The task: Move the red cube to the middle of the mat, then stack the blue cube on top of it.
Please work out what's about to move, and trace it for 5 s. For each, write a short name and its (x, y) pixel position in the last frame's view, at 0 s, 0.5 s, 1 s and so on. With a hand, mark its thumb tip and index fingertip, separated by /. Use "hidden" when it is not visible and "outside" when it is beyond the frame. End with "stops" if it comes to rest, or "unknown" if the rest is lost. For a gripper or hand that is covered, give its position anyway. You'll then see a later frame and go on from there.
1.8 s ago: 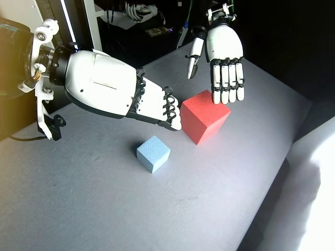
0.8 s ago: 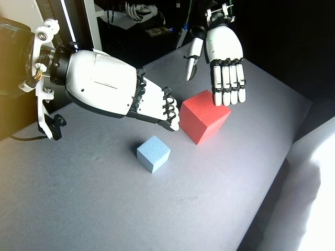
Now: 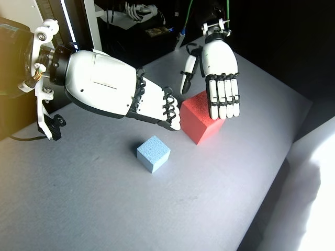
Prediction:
red cube: (204, 117) (204, 117) (203, 118) (203, 119) (202, 118) (200, 116) (199, 115) (196, 114) (200, 115) (202, 117) (194, 117)
left robot hand: (131, 86)/(176, 101) (131, 86)/(175, 101) (131, 86)/(175, 101) (131, 86)/(175, 101) (130, 86)/(175, 102) (121, 97)/(160, 113) (128, 90)/(168, 112) (128, 91)/(169, 111) (130, 90)/(170, 111) (125, 106)/(152, 130) (127, 102)/(166, 127)
right robot hand: (182, 94)/(214, 119) (197, 99)/(218, 124) (199, 103)/(219, 129) (202, 107)/(219, 133) (199, 107)/(216, 134) (198, 105)/(213, 132) (196, 102)/(211, 132) (192, 97)/(211, 131) (193, 97)/(219, 131) (192, 99)/(225, 132) (184, 100)/(216, 132)

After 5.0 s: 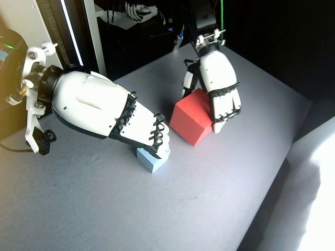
red cube: (194, 117) (191, 118) (191, 119) (192, 121) (194, 124) stops
left robot hand: (127, 102)/(166, 127) (136, 104)/(170, 135) (140, 107)/(171, 143) (142, 110)/(171, 149) (142, 111)/(172, 149) (141, 116)/(172, 150) (138, 130)/(173, 154) (140, 134)/(177, 160) (149, 129)/(188, 151) (145, 131)/(184, 154) (144, 132)/(182, 156)
right robot hand: (184, 100)/(216, 132) (180, 103)/(214, 135) (179, 104)/(214, 136) (181, 105)/(217, 136) (180, 107)/(223, 134) (179, 106)/(225, 130) (192, 93)/(237, 115) (202, 82)/(239, 105) (203, 78)/(229, 103) (204, 73)/(224, 96) (204, 69)/(220, 92)

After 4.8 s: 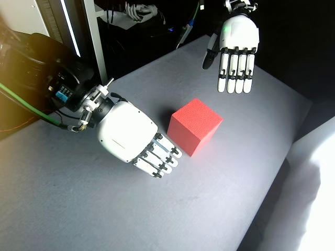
light blue cube: (153, 154) (153, 154) (153, 154) (153, 154) (153, 154) (152, 152) hidden hidden hidden (195, 105) (195, 108)
left robot hand: (142, 132)/(181, 156) (146, 132)/(183, 156) (146, 133)/(181, 162) (145, 134)/(179, 163) (145, 135)/(177, 164) (144, 139)/(168, 159) (147, 136)/(171, 155) (177, 123)/(200, 138) (192, 100)/(216, 111) (189, 93)/(215, 98) (190, 95)/(215, 101)

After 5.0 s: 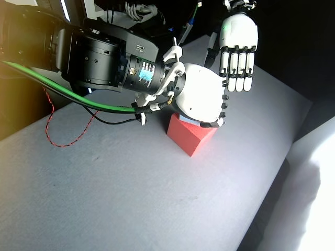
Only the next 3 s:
light blue cube: (195, 108) hidden hidden hidden (203, 107) stops
left robot hand: (190, 95)/(215, 101) (192, 96)/(218, 103) (194, 94)/(226, 101) (194, 92)/(234, 108) (193, 90)/(240, 123) (177, 103)/(224, 151) (151, 124)/(193, 189)
right robot hand: (205, 70)/(222, 90) (204, 69)/(222, 90) (204, 68)/(223, 90) (205, 68)/(223, 90) (204, 68)/(222, 90) (202, 68)/(220, 90) (197, 67)/(218, 91)

